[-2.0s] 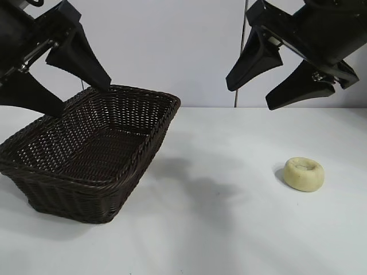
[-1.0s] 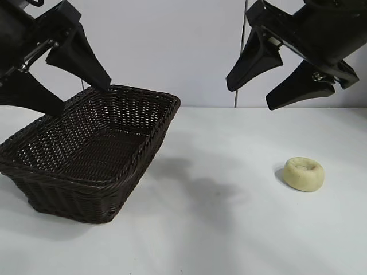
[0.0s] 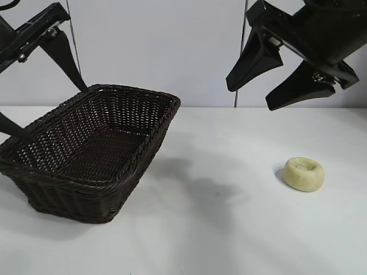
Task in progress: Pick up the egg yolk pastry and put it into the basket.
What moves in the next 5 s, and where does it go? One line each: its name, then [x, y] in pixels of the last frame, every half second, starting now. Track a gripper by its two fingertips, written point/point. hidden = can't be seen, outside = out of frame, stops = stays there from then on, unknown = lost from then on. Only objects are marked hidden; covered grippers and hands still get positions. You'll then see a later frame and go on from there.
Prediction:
dark brown wicker basket: [89, 152] [89, 152] [89, 152] [89, 152] [101, 152] [113, 151] [102, 148] [121, 130] [144, 143] [150, 163] [151, 169]
robot's left gripper: [46, 134]/[83, 102] [26, 136]/[71, 105] [9, 159]/[48, 125] [30, 193]/[66, 161] [44, 214]/[75, 186] [58, 201]/[64, 196] [36, 185]/[42, 179] [37, 149]/[44, 145] [68, 138]/[74, 137] [83, 159]/[88, 158] [78, 160]/[99, 155]

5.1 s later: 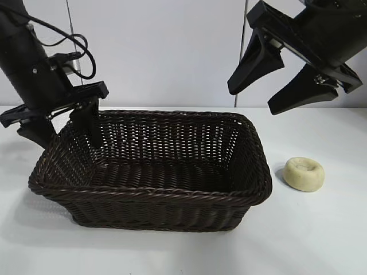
robot's left gripper: [76, 158]/[100, 153] [55, 105]/[82, 103] outside/[26, 93] outside outside outside stops
robot's right gripper: [235, 96]/[262, 110] [235, 96]/[262, 110] [235, 96]/[262, 110] [235, 96]/[262, 110] [235, 97]/[262, 111] [235, 97]/[262, 111] [235, 97]/[262, 111] [235, 97]/[262, 111] [254, 118]/[283, 130] [326, 113]/[358, 126] [327, 124]/[357, 136]

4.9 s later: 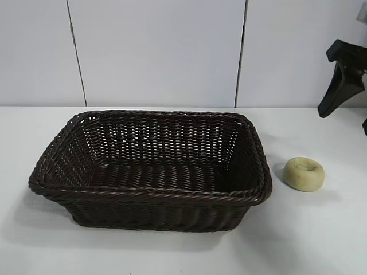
pale yellow egg yolk pastry: [303, 174] [303, 174] [303, 174] [303, 174] [304, 169] [307, 131] [291, 92] [186, 82] [159, 102] [140, 139] [143, 173]
robot's right gripper: [329, 119]/[360, 131] [317, 151]/[346, 163] [309, 165]/[337, 177] [301, 165]/[326, 177] [304, 176]/[312, 180] [310, 133]/[312, 134] [290, 89]/[292, 91] [188, 79]/[191, 81] [163, 113]/[166, 114] [135, 129]/[138, 130] [128, 153]/[143, 158]

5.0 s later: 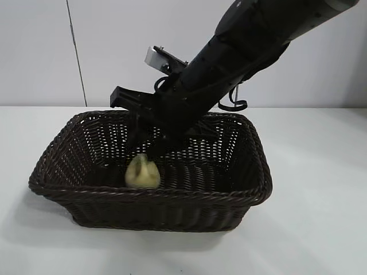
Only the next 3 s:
robot's right gripper: [128, 153]/[143, 158] [137, 101]/[164, 107] [253, 83]/[278, 84] [322, 81]/[349, 83] outside outside outside

